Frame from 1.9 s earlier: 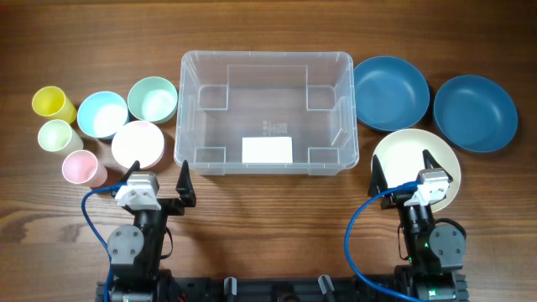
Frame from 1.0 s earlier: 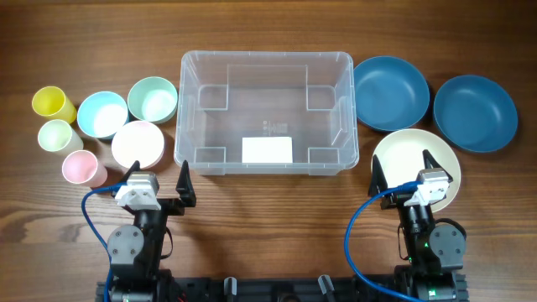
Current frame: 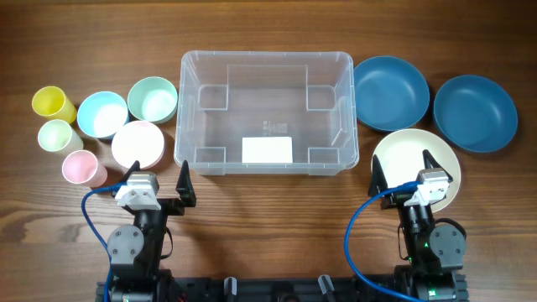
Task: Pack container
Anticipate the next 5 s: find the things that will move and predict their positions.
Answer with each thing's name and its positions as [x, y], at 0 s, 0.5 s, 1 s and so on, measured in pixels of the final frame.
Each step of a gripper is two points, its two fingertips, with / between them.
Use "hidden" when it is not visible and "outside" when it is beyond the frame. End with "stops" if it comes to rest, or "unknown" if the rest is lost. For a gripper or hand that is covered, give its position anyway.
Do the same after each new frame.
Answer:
robot's left gripper: [139, 162]/[184, 162] [111, 154]/[162, 149] [94, 101]/[149, 95] [123, 113]/[172, 110] [101, 136]/[142, 110] [66, 177]/[89, 132] stops
robot's right gripper: [377, 156]/[423, 151] [377, 156]/[423, 151] [377, 156]/[423, 151] [377, 156]/[423, 151] [377, 156]/[423, 151] [377, 156]/[423, 151] [377, 156]/[423, 151] [377, 156]/[423, 151] [392, 152]/[440, 153] [404, 114]/[455, 118] [400, 113]/[449, 120]

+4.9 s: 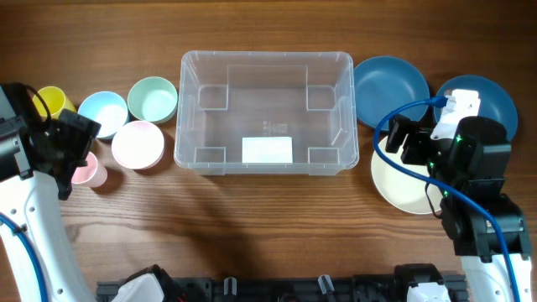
dark blue plate: [475, 113] [475, 113] [475, 113] [475, 113] [475, 113] [475, 113] [475, 113] [475, 113] [485, 103] [425, 83] [333, 81]
robot's right gripper: [394, 114]/[443, 118] [471, 123]/[507, 157] [505, 143]/[518, 176] [497, 142]/[508, 170] [487, 134]/[499, 160] [489, 139]/[497, 158] [490, 142]/[495, 155] [487, 149]/[489, 154] [492, 150]/[492, 151] [531, 68]/[531, 69] [351, 72]/[351, 72]

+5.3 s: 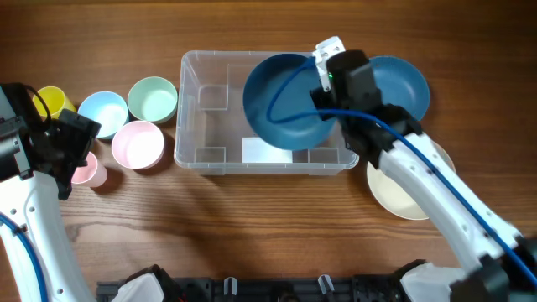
dark blue plate: [290, 102] [290, 106] [288, 112] [286, 117] stops
cream plate: [412, 176] [412, 176] [412, 176] [412, 176] [412, 176] [412, 176] [412, 176] [412, 176] [413, 173] [414, 171] [421, 162]
dark blue plate: [390, 93] [390, 93] [390, 93] [390, 93] [390, 93] [390, 93] [390, 93] [390, 92] [388, 88] [386, 83] [385, 81]
robot's right gripper: [329, 75]/[330, 75] [324, 80]/[325, 80] [323, 84]/[325, 83] [313, 84]/[334, 76] [344, 90]/[349, 88] [416, 118]/[428, 123] [461, 152]/[478, 171] [436, 183]/[452, 203] [436, 188]/[452, 207] [435, 195]/[447, 210] [440, 204]/[440, 204]

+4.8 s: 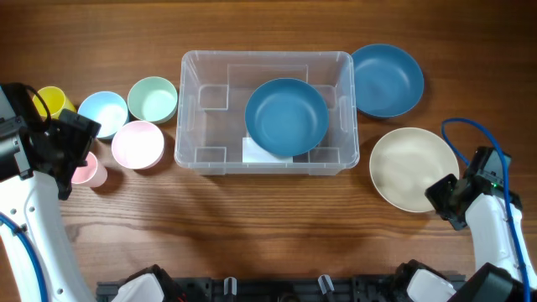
cream plate: [415, 169] [430, 151] [395, 109] [352, 92] [323, 102] [294, 113] [289, 115] stops
robot's right gripper: [439, 203]/[440, 204] [464, 181]/[464, 181] [470, 109]/[470, 109] [361, 81]/[361, 81] [329, 87]/[330, 87] [314, 93]/[339, 92] [335, 76]/[361, 78] [448, 84]/[470, 100] [412, 101]/[430, 115] [411, 97]/[428, 111] [404, 96]/[420, 108]

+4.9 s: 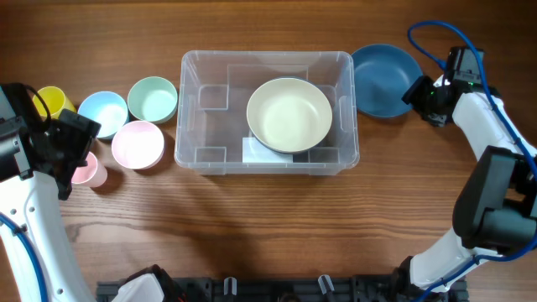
dark blue plate: [385, 81] [385, 81] [401, 75] [415, 63] [336, 78] [303, 94] [277, 107] [283, 107] [286, 112] [289, 112] [291, 112]
robot's right gripper: [406, 96]/[423, 109] [401, 103]/[411, 111] [407, 109]/[407, 109] [461, 84]/[461, 84] [385, 70]/[385, 70] [311, 96]/[311, 96] [319, 91]/[319, 91] [313, 92]/[333, 87] [316, 103]/[336, 98] [327, 121]/[344, 116] [339, 124]/[344, 122]

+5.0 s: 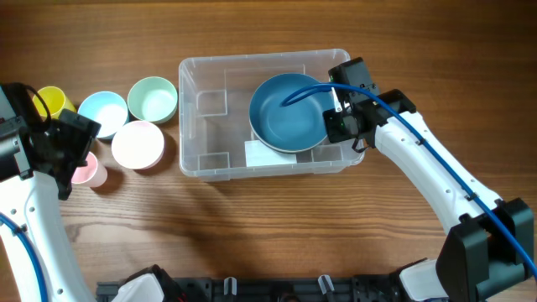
robot's left gripper: [68, 176]/[90, 131] [68, 176]/[90, 131] [68, 176]/[90, 131] [68, 176]/[90, 131] [68, 176]/[90, 131] [68, 176]/[90, 131] [68, 176]/[90, 131] [68, 176]/[90, 131] [66, 171]/[88, 126] [83, 183]/[101, 146] [110, 185]/[121, 161]
robot's right gripper: [339, 124]/[344, 122] [346, 133]/[346, 133] [349, 140]/[349, 140] [349, 149]/[350, 149] [350, 155]/[350, 155] [347, 151]/[348, 151] [377, 81]/[393, 82] [434, 86]/[483, 105] stops

